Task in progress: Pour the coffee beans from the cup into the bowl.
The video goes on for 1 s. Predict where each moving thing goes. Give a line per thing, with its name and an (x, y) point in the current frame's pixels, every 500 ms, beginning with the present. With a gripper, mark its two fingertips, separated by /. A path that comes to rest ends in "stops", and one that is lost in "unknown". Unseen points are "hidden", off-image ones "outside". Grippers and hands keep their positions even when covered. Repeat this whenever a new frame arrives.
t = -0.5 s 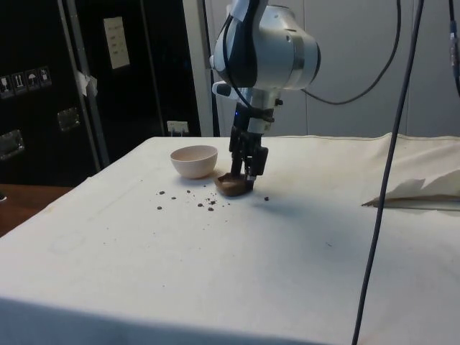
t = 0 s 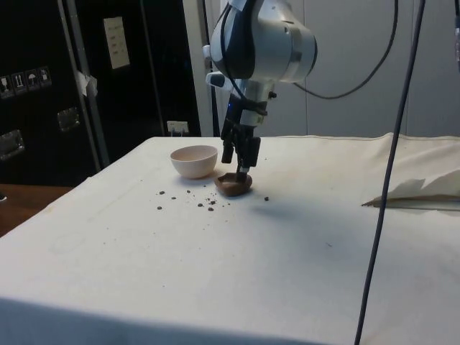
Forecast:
robot gripper: (226, 162)/(241, 181) (218, 158)/(232, 177) (212, 152)/(225, 172)

